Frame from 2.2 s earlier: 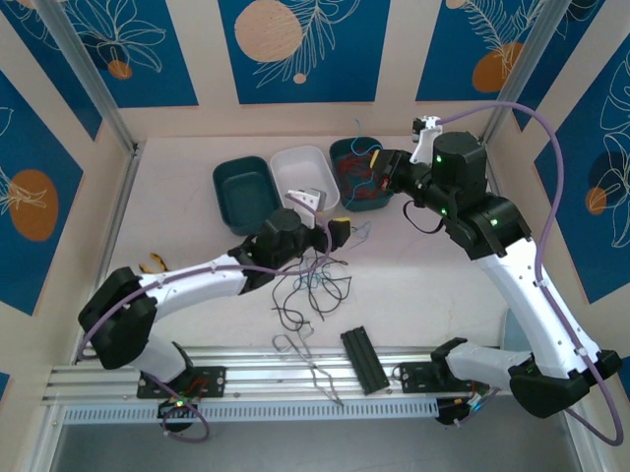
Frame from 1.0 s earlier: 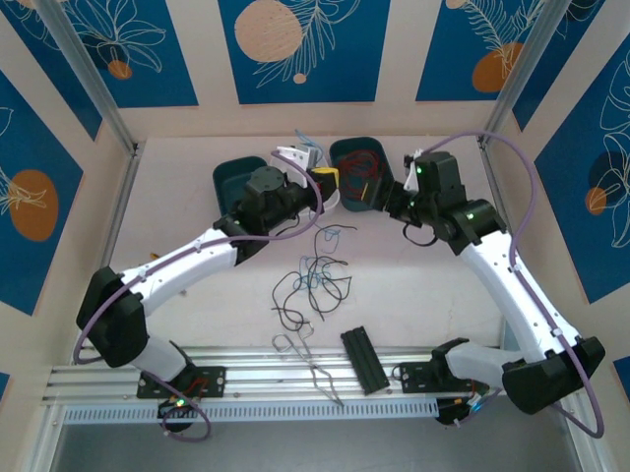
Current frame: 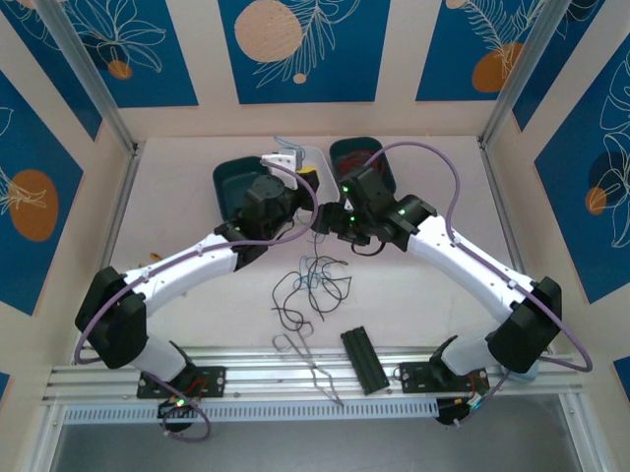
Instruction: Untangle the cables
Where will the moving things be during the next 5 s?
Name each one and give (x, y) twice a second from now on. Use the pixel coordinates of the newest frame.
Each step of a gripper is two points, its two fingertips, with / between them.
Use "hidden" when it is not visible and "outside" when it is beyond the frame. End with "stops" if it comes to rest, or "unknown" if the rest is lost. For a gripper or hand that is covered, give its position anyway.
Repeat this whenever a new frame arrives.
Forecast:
light blue cable: (301, 191) (300, 191) (300, 192) (303, 195) (300, 196) (280, 187) (280, 166) (298, 155) (305, 170) (305, 182) (306, 193)
robot's left gripper: (312, 169)/(313, 169) (309, 168)/(310, 168) (306, 169)/(307, 169) (297, 172)/(298, 172) (279, 173)/(280, 173) (250, 165)/(251, 165) (282, 135)/(283, 136) (306, 112)/(307, 113) (307, 129)/(308, 129) (305, 144)/(305, 144) (308, 175)/(309, 175)
robot's right gripper: (318, 223)/(341, 230) (324, 226)/(344, 233) (332, 233)/(349, 236) (346, 230)/(361, 233) (369, 226)/(387, 232) (396, 228)/(414, 235) (373, 213)/(398, 221) stops

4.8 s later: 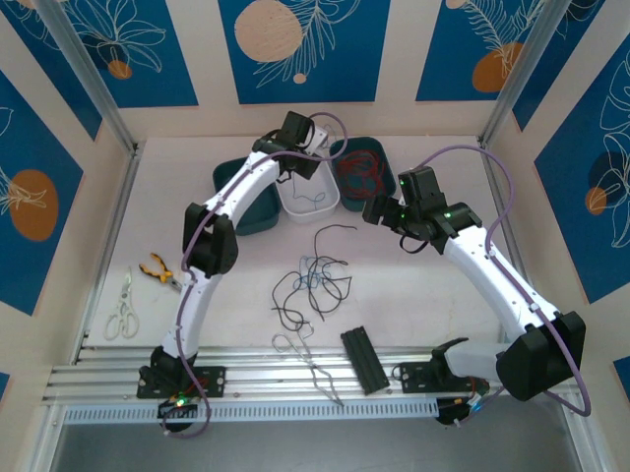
light blue cable: (312, 275) (312, 275) (312, 275) (312, 275) (312, 275) (312, 275) (312, 275) (311, 273) (314, 259) (317, 231) (319, 207)
black cable: (290, 304) (290, 304) (290, 304) (290, 304) (290, 304) (290, 304) (290, 304) (294, 297) (299, 287) (302, 282) (302, 282)
robot's left gripper: (308, 163)/(309, 163) (303, 181)/(307, 184) (294, 179)/(311, 189) (271, 149)/(305, 161) (210, 197)/(248, 193) (230, 260)/(254, 252) (266, 289)/(284, 287) (280, 291)/(282, 291) (288, 273)/(289, 273) (291, 270)/(292, 270) (284, 262)/(299, 260)
robot's right gripper: (372, 212)/(403, 221) (372, 213)/(403, 222) (366, 212)/(395, 221) (351, 229)/(374, 232) (307, 246)/(320, 245) (303, 260)/(313, 259) (299, 264)/(309, 262) (303, 261)/(304, 261) (300, 233)/(300, 233) (298, 200)/(298, 200) (308, 163)/(308, 163)

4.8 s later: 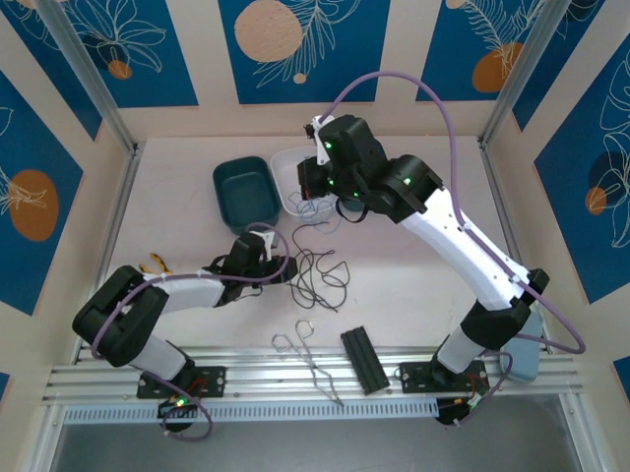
light blue cable: (319, 208) (320, 204) (319, 202) (318, 200) (328, 202) (357, 209) (385, 216) (371, 201) (328, 170) (311, 164) (310, 175)
robot's left gripper: (288, 268)/(297, 266) (278, 250)/(298, 249) (275, 222)/(298, 234) (291, 218)/(314, 233) (292, 206)/(304, 210) (263, 201)/(273, 202) (228, 204)/(244, 204) (247, 193)/(271, 197) (240, 194)/(274, 197) (226, 195)/(262, 195) (224, 199)/(259, 199)
robot's right gripper: (304, 171)/(304, 171) (309, 160)/(309, 160) (307, 159)/(308, 159) (304, 159)/(304, 159) (309, 165)/(309, 165) (369, 153)/(370, 153) (418, 156)/(418, 156) (365, 131)/(365, 131) (328, 82)/(328, 82) (303, 93)/(303, 93) (301, 105)/(301, 105)

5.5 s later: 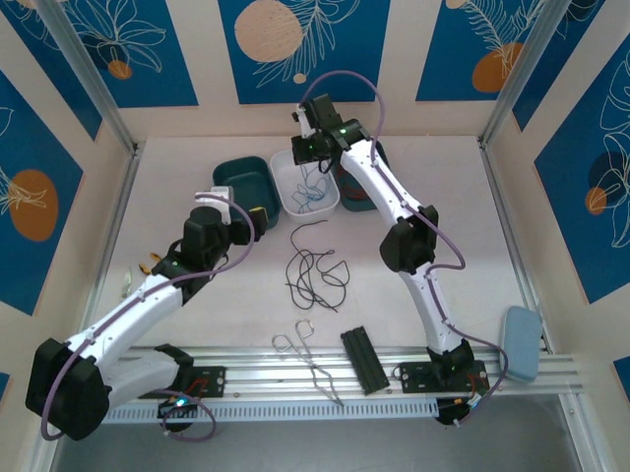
black cable: (313, 255) (313, 255) (313, 255) (313, 255) (313, 255) (313, 255) (313, 255) (315, 254) (319, 255) (316, 241) (310, 225)
robot's left gripper: (222, 210)/(257, 210) (222, 215)/(257, 214) (221, 223)/(255, 222) (228, 227)/(262, 225) (258, 252)/(286, 250) (293, 266)/(307, 265) (300, 267)/(310, 266) (306, 269)/(316, 269) (313, 266)/(313, 266) (312, 250)/(313, 250) (309, 235)/(309, 235)
robot's right gripper: (300, 152)/(301, 152) (300, 181)/(300, 181) (296, 183)/(311, 181) (304, 159)/(326, 157) (342, 214)/(378, 218) (360, 227)/(395, 237) (363, 230)/(398, 241) (363, 229)/(398, 240) (364, 228)/(399, 240) (365, 226)/(400, 238) (361, 225)/(395, 236)

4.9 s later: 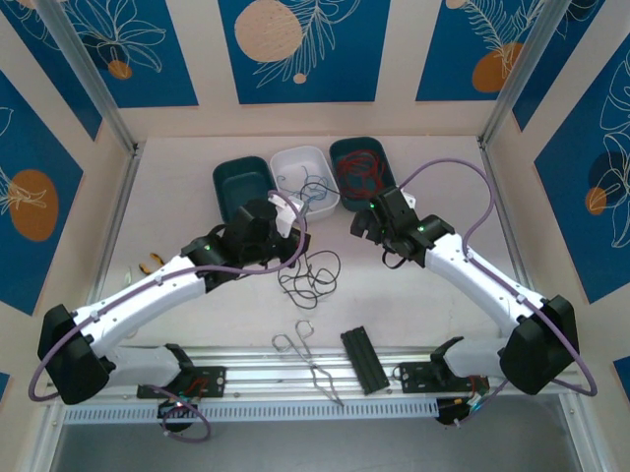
black cable: (311, 226) (307, 219) (292, 212) (266, 209) (252, 208) (251, 203) (249, 199) (247, 197) stops
black cable: (311, 281) (311, 292) (311, 299) (311, 299) (315, 297) (323, 292) (331, 287) (334, 284) (334, 283) (335, 272) (335, 262)
robot's left gripper: (309, 237)/(309, 237) (301, 220)/(302, 221) (288, 214)/(289, 214) (255, 203)/(255, 203) (239, 191)/(239, 191) (240, 179)/(240, 179) (242, 189)/(242, 189) (234, 187)/(237, 187) (222, 187)/(242, 185) (240, 221)/(261, 220) (271, 262)/(287, 262)
robot's right gripper: (363, 224)/(398, 236) (351, 241)/(378, 247) (311, 282)/(336, 277) (303, 286)/(327, 279) (321, 276)/(328, 275) (333, 272)/(333, 271) (337, 261)/(338, 261) (337, 260)/(338, 260) (337, 258)/(337, 258) (337, 247)/(337, 247) (339, 240)/(339, 240)

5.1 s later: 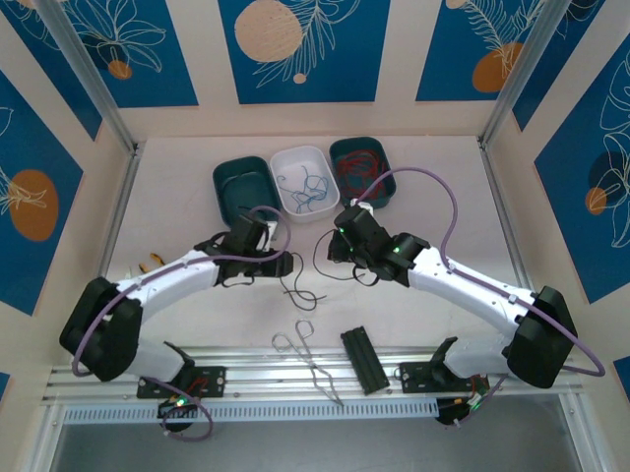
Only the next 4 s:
black cable: (298, 284) (299, 284) (305, 276) (308, 255) (305, 246) (298, 236) (297, 231) (281, 215) (243, 180)
black cable: (336, 260) (336, 260) (336, 260) (339, 265) (339, 275) stops
robot's left gripper: (275, 265)/(290, 266) (282, 269)/(292, 270) (289, 265)/(290, 265) (295, 238)/(295, 238) (292, 235)/(292, 236) (289, 227)/(290, 228) (281, 217)/(282, 218) (265, 202)/(265, 202) (221, 159)/(222, 159)
robot's right gripper: (339, 241)/(339, 241) (339, 241)/(339, 241) (342, 241)/(342, 241) (342, 243)/(342, 244) (333, 254)/(340, 255) (319, 256)/(340, 258) (333, 255)/(346, 258) (349, 255)/(366, 259) (349, 253)/(374, 258)

